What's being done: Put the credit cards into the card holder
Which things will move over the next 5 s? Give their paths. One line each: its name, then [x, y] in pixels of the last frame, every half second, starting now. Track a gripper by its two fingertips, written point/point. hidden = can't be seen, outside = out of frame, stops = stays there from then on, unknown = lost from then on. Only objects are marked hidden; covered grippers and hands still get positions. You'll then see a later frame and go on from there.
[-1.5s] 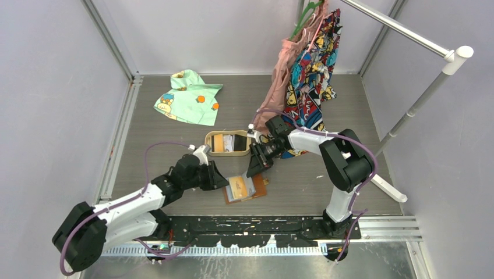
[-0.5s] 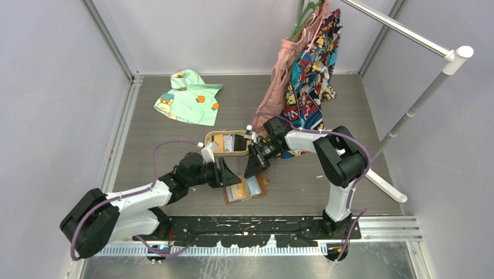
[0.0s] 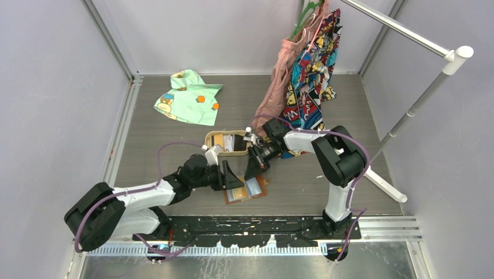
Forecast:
robot's left gripper: [236, 184]/[243, 183] [238, 184]/[246, 183] [240, 184]/[248, 183] [239, 186]/[245, 186] [236, 187]/[243, 187] [236, 187]/[244, 186] [236, 187]/[244, 186] [236, 186]/[244, 185] [230, 186]/[234, 186] [229, 187]/[231, 187] [218, 189]/[223, 189]
robot's right gripper: [245, 179]/[245, 179] [245, 180]/[245, 180] [244, 180]/[245, 180] [245, 180]/[245, 180] [250, 177]/[252, 176] [251, 195]/[252, 181] [250, 200]/[251, 183] [251, 187]/[254, 176] [253, 178]/[257, 168] [241, 180]/[243, 177] [234, 185]/[236, 184]

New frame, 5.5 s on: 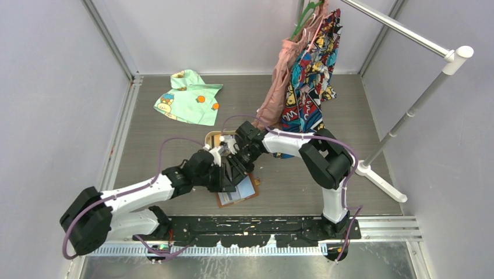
robot's left gripper: [233, 189]/[235, 189] [225, 190]/[230, 189] [204, 166]/[220, 164] [200, 157]/[210, 152] [206, 149]/[211, 147] [209, 148]/[212, 147] [210, 148]/[213, 147] [211, 148]/[214, 147] [210, 142]/[213, 141] stops
robot's right gripper: [233, 185]/[235, 184] [236, 157]/[244, 143] [227, 135]/[235, 133] [218, 138]/[225, 138] [216, 141]/[221, 142] [211, 141]/[215, 143] [217, 142]/[220, 143] [218, 144]/[219, 144] [217, 141]/[220, 142] [218, 140]/[221, 141] [223, 138]/[225, 140]

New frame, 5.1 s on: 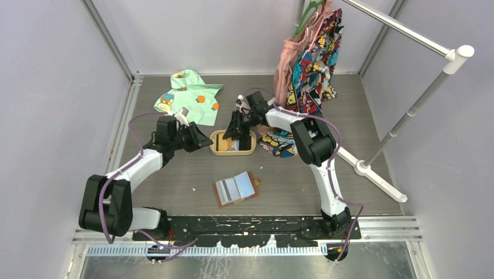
orange credit card: [225, 143] [232, 141] [237, 138] [240, 143] [240, 146] [239, 146] [239, 150] [240, 155] [242, 157] [246, 167] [245, 177]
robot's left gripper: [209, 143]/[212, 142] [208, 143]/[212, 141] [210, 143]/[216, 140] [214, 143]/[219, 143] [229, 151]/[232, 157] [237, 155]/[239, 157] [241, 159]/[241, 159] [240, 163]/[240, 163] [240, 163]/[240, 164] [218, 178]/[228, 176] [216, 193]/[227, 191]
robot's right gripper: [224, 138]/[226, 140] [230, 139]/[231, 139] [237, 133]/[237, 133] [239, 143]/[239, 143] [239, 144]/[239, 144] [237, 145]/[237, 145] [243, 144]/[243, 143] [244, 150]/[245, 147] [242, 152]/[242, 152] [251, 168]/[251, 168] [247, 171]/[247, 171]

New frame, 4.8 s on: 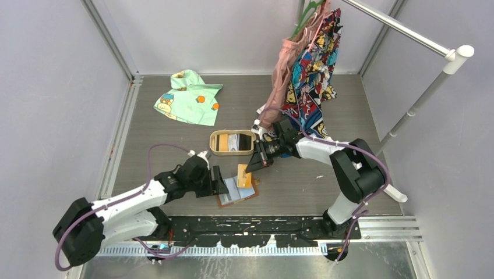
orange credit card: [245, 176] [246, 178] [246, 180] [247, 182] [247, 185] [246, 189] [243, 191] [240, 192] stops
robot's left gripper: [214, 192]/[227, 190] [219, 191]/[226, 190] [220, 190]/[227, 188] [221, 189]/[227, 188] [221, 189]/[228, 188] [221, 189]/[228, 188] [221, 189]/[227, 188] [221, 190]/[228, 188] [214, 187]/[226, 185] [228, 185]/[235, 186] [250, 195]/[252, 196]
robot's right gripper: [247, 171]/[247, 171] [247, 173]/[247, 173] [250, 176]/[250, 176] [252, 177]/[252, 177] [249, 180]/[249, 180] [247, 186]/[247, 186] [247, 187]/[247, 187] [242, 187]/[243, 187] stops

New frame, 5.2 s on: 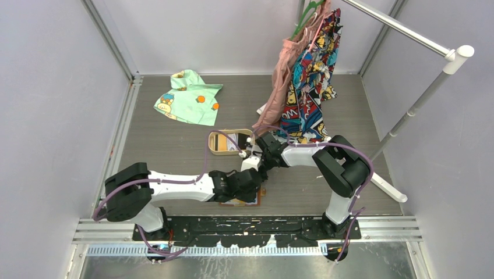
robot's left gripper: [254, 195]/[256, 195] [248, 194]/[250, 194] [244, 193]/[247, 194] [243, 189]/[246, 190] [227, 187]/[231, 187] [224, 188]/[228, 189] [222, 190]/[230, 191] [220, 191]/[229, 191] [220, 194]/[230, 193] [219, 194]/[228, 193] [210, 175]/[228, 176]
robot's right gripper: [242, 188]/[243, 188] [241, 188]/[245, 188] [241, 186]/[247, 187] [245, 182]/[249, 182] [248, 184]/[248, 184] [249, 187]/[249, 187] [245, 189]/[245, 189] [242, 190]/[242, 190] [237, 191]/[237, 191] [237, 187]/[237, 187] [248, 139]/[249, 137]

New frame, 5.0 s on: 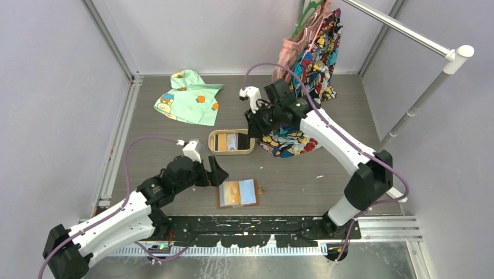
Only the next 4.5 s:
robot's left gripper: [209, 172]/[227, 173] [200, 156]/[217, 153] [204, 152]/[214, 148] [207, 148]/[214, 145] [209, 148]/[213, 146] [211, 147]/[214, 146] [213, 146]/[216, 145] [211, 141]/[215, 140] [204, 142]/[210, 141] [204, 145]/[209, 144]
robot's right gripper: [248, 137]/[251, 133] [229, 131]/[239, 122] [222, 139]/[228, 139] [221, 141]/[228, 140] [219, 139]/[223, 140] [212, 140]/[215, 141] [217, 143]/[222, 143] [217, 143]/[219, 144] [218, 142]/[220, 142] [218, 139]/[221, 141]

